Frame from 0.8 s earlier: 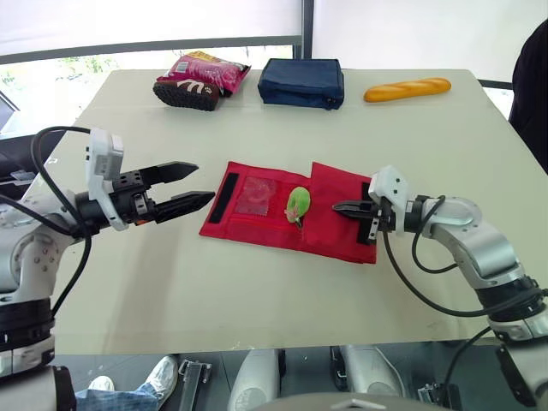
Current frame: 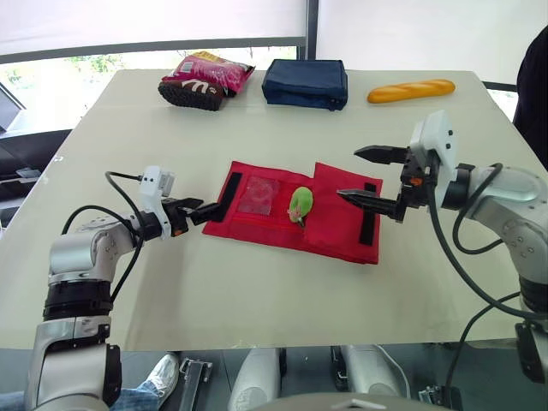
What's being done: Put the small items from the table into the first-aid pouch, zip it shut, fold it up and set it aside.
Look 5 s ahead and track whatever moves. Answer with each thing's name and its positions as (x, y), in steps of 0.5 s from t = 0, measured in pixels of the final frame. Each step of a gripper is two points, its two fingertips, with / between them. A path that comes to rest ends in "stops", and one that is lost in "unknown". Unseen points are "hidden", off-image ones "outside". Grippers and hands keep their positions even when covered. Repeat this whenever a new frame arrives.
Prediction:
red first-aid pouch: (294, 212) (295, 214) (259, 220) (270, 214) (281, 208) (293, 202) (304, 208) (311, 214) (314, 217) (315, 219) (319, 219)
small green plush toy: (299, 205) (300, 209) (265, 217) (274, 218) (283, 219) (292, 220) hidden hidden hidden hidden hidden
left gripper: (204, 201)/(221, 205) (211, 220)/(215, 223) (169, 229)/(174, 232) (205, 212)/(210, 215) (242, 194)/(246, 199) (278, 177)/(282, 182) (300, 188)/(303, 192) (324, 202)/(327, 207) (337, 214)/(340, 224) (342, 222)/(346, 243) (347, 220)/(353, 240)
right gripper: (354, 153)/(337, 192) (353, 164)/(338, 206) (342, 162)/(330, 208) (330, 183)/(322, 215) (318, 203)/(314, 221) (306, 224)/(306, 228) (353, 207)/(345, 222) (412, 196)/(394, 230) (432, 192)/(408, 234) stops

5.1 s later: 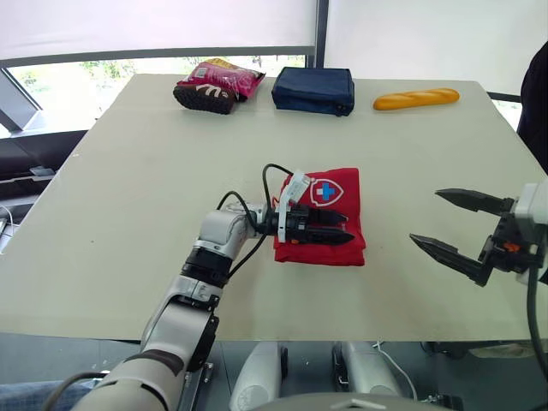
left gripper: (348, 219)/(355, 237) (354, 233)/(355, 237) (355, 240)/(357, 244) (349, 235)/(350, 238) (278, 206)/(278, 209) (215, 181)/(215, 184) (211, 178)/(211, 182) (210, 182)/(210, 185) (209, 184)/(209, 188) (208, 177)/(210, 198) (208, 164)/(211, 213)
right gripper: (435, 193)/(409, 235) (432, 193)/(407, 235) (430, 191)/(404, 233) (430, 189)/(403, 228) (403, 190)/(392, 208) (347, 189)/(347, 191) (331, 196)/(331, 198) (342, 199)/(342, 202) (361, 192)/(354, 201) (368, 196)/(354, 211) (351, 215)/(341, 224)

